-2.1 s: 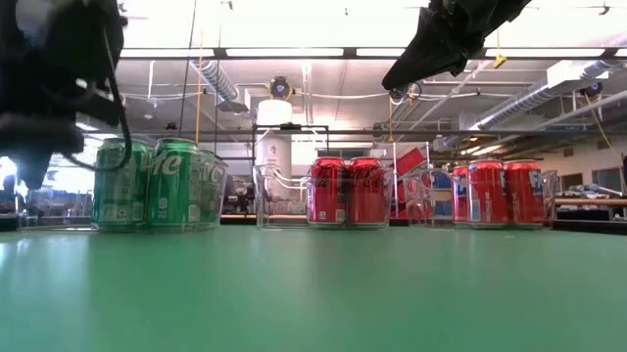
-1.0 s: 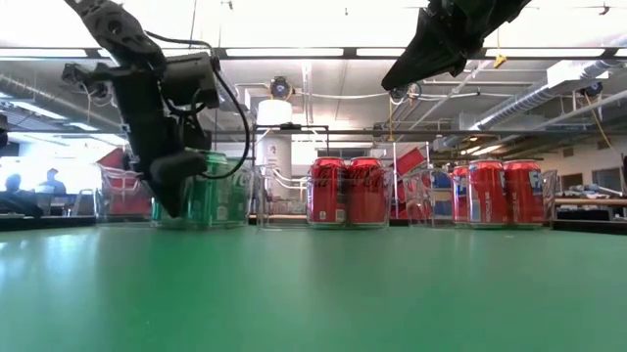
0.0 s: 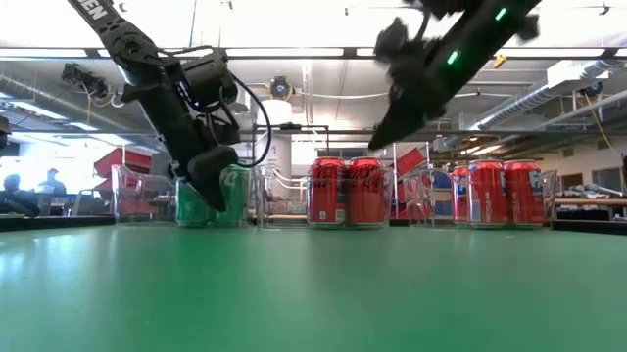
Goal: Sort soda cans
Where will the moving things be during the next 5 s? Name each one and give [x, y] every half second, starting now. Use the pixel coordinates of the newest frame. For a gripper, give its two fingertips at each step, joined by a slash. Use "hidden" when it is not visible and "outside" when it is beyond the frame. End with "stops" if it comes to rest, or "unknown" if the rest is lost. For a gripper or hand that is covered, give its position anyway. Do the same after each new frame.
clear bin with orange Fanta cans: [481, 198] [481, 198] [481, 198] [481, 198] [481, 198] [472, 198] [456, 198] stops
robot's left gripper: [223, 211]/[223, 211] [267, 179]/[267, 179] [263, 196]/[263, 196] [271, 194]/[271, 194] [280, 157]/[280, 157] [281, 157]/[281, 157] [281, 156]/[281, 156] [288, 137]/[288, 137] [303, 106]/[303, 106] [302, 93]/[302, 93] [294, 81]/[294, 81]
robot's right gripper: [371, 147]/[371, 147] [346, 197]/[346, 197] [333, 198]/[333, 198] [370, 142]/[370, 142] [421, 159]/[421, 159] [403, 185]/[403, 185] [379, 171]/[379, 171] [380, 135]/[380, 135] [405, 104]/[405, 104] [452, 105]/[452, 105] [491, 106]/[491, 106]

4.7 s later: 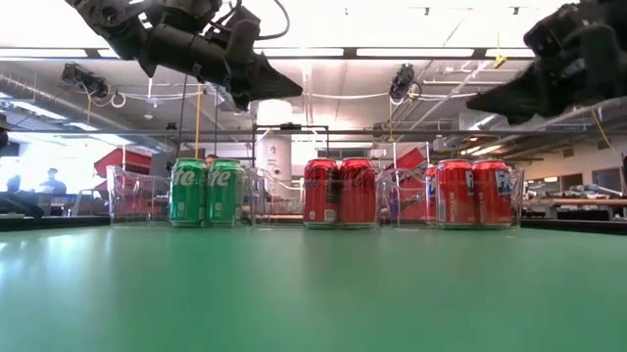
robot's left gripper: [302, 91]/[302, 91] [280, 74]/[280, 74] [232, 71]/[232, 71] [192, 89]/[192, 89] [173, 104]/[173, 104] [170, 103]/[170, 103] [170, 103]/[170, 103] [170, 103]/[170, 103] [172, 106]/[171, 105] [173, 72]/[173, 71] [174, 84]/[173, 84]
robot's right gripper: [467, 103]/[467, 103] [499, 86]/[499, 86] [494, 89]/[494, 89] [488, 95]/[488, 95] [485, 102]/[485, 102] [479, 123]/[479, 123] stops

